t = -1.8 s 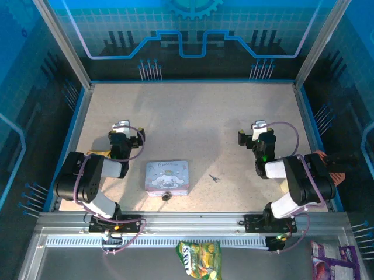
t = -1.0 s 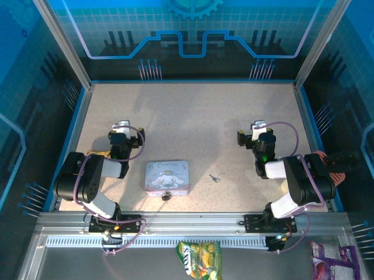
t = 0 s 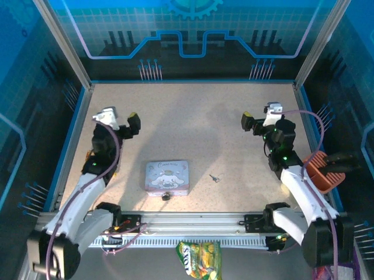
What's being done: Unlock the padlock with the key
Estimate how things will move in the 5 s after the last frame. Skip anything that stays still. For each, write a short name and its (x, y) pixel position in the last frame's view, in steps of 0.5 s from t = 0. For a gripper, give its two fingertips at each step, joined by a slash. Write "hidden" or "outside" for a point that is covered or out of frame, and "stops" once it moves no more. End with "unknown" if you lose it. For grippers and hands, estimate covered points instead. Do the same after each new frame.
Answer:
small silver key: (215, 178) (215, 178) (215, 178) hidden hidden hidden hidden hidden (200, 153) (196, 154) (194, 154)
robot's left gripper: (112, 118)/(133, 114) (104, 149)/(122, 137) (137, 160)/(156, 155) (146, 162)/(165, 157) (150, 160)/(168, 156) (150, 160)/(168, 156) (151, 157)/(169, 153) (155, 158)/(172, 152) (174, 151)/(187, 149) (187, 150)/(194, 149) (189, 149)/(193, 149)
robot's right gripper: (247, 113)/(269, 111) (256, 127)/(272, 136) (222, 158)/(239, 157) (215, 178)/(226, 178) (214, 180)/(222, 181) (215, 181)/(221, 181) (213, 182)/(215, 181) (211, 169)/(211, 169) (205, 158)/(205, 158) (196, 156)/(196, 156) (195, 158)/(195, 158)

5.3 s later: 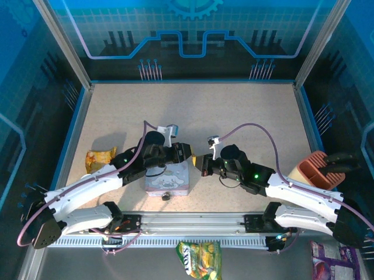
small silver key: (193, 153) (191, 154) (188, 155) (186, 157) (185, 157) (184, 157) (184, 157) (187, 156) (200, 150) (196, 157) (196, 156)
robot's left gripper: (190, 149)/(193, 149) (188, 148)/(189, 148) (176, 149)/(176, 149) (181, 152)/(181, 152) (181, 154)/(181, 154) (180, 154)/(180, 153) (181, 154)/(181, 154) (180, 153)/(185, 150) (183, 143)/(191, 143) (194, 147)/(199, 149) (196, 149)/(199, 150)
robot's right gripper: (194, 159)/(194, 159) (194, 158)/(198, 157) (191, 167)/(197, 159) (185, 165)/(190, 157) (185, 162)/(190, 156) (186, 160)/(189, 157) (186, 160)/(188, 156) (188, 158)/(188, 158) (201, 153)/(201, 153) (195, 160)/(195, 159) (195, 159)/(195, 159)

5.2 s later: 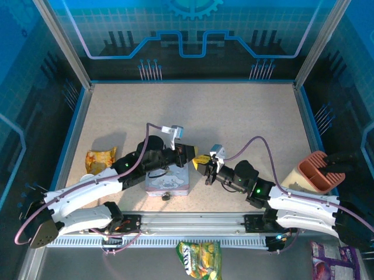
small silver key: (196, 156) (195, 154) (195, 153) (193, 153) (189, 157) (185, 160) (185, 159) (186, 159) (193, 158) (205, 156) (212, 155)
robot's left gripper: (196, 149)/(198, 149) (196, 147)/(197, 147) (195, 145)/(195, 145) (192, 146)/(192, 146) (181, 152)/(181, 152) (182, 153)/(182, 153) (183, 154)/(183, 154) (183, 153)/(183, 153) (176, 154)/(183, 149) (152, 157)/(166, 153) (157, 188)/(171, 190)
robot's right gripper: (195, 159)/(195, 159) (196, 158)/(197, 157) (197, 156)/(199, 154) (196, 156)/(198, 154) (189, 163)/(193, 158) (187, 165)/(191, 159) (186, 161)/(189, 157) (187, 160)/(188, 158) (188, 155)/(189, 155) (209, 154)/(209, 154) (213, 157)/(213, 157)

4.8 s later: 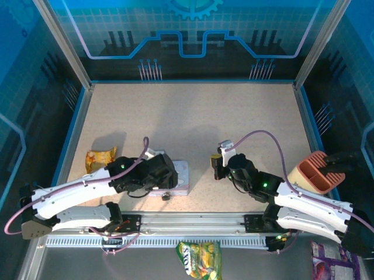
small silver key: (212, 155) (212, 155) (213, 155) (213, 154) (214, 154) (213, 153) (212, 153) (212, 153) (212, 153) (209, 159) (201, 166)
small metal padlock: (166, 197) hidden hidden hidden hidden hidden (173, 164) hidden hidden hidden hidden
pastel cartoon tin box: (167, 178) (167, 178) (168, 174) (171, 160) (174, 148) (174, 148) (174, 148) (175, 148) (176, 148) (181, 148) (184, 143)
robot's left gripper: (157, 179)/(173, 179) (153, 194)/(166, 195) (157, 194)/(171, 194) (163, 177)/(175, 177) (170, 162)/(183, 163) (160, 170)/(174, 169) (165, 172)/(176, 171) (172, 168)/(179, 167) (181, 167)/(183, 167) (186, 166)/(188, 165) (190, 159)/(191, 158)
robot's right gripper: (213, 157)/(213, 157) (213, 156)/(213, 156) (213, 157)/(213, 157) (213, 157)/(213, 157) (215, 155)/(215, 155) (213, 155)/(213, 155) (213, 155)/(213, 155) (213, 156)/(213, 156) (213, 156)/(213, 156) (209, 161)/(209, 161) (202, 169)/(202, 169)

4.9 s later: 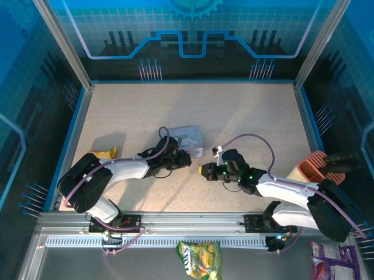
small metal padlock: hidden (192, 162) (189, 164) (184, 166) (181, 167) (182, 166) (184, 165) (187, 163) (190, 160) (193, 158) (194, 156)
robot's left gripper: (188, 160)/(190, 160) (192, 161)/(194, 160) (189, 164)/(192, 163) (178, 166)/(184, 164) (179, 165)/(183, 164) (181, 165)/(183, 164) (183, 165)/(184, 164) (187, 160)/(188, 159) (190, 160)/(191, 159) (193, 157)/(193, 156) (194, 156)/(195, 155)

